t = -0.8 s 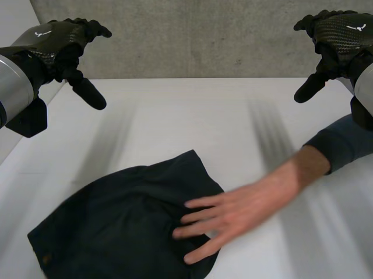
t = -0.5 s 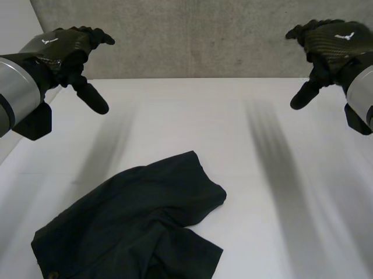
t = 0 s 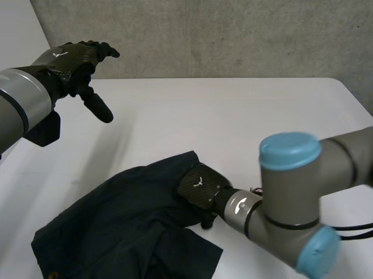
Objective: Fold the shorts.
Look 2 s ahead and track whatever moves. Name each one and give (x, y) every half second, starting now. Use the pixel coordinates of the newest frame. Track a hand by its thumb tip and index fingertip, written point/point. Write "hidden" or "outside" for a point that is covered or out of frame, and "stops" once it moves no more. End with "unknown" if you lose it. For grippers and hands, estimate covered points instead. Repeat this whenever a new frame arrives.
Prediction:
dark shorts: (129, 231) (217, 184) (218, 185) (218, 185) (220, 167)
left robot hand: (109, 119)/(118, 55) (114, 121)/(124, 57) (146, 154)/(160, 90) (133, 164)/(140, 106) (105, 160)/(108, 99)
right robot hand: (206, 226)/(181, 201) (263, 119)/(258, 110) (263, 161)/(241, 127) (221, 275)/(181, 231) (161, 205)/(151, 192)

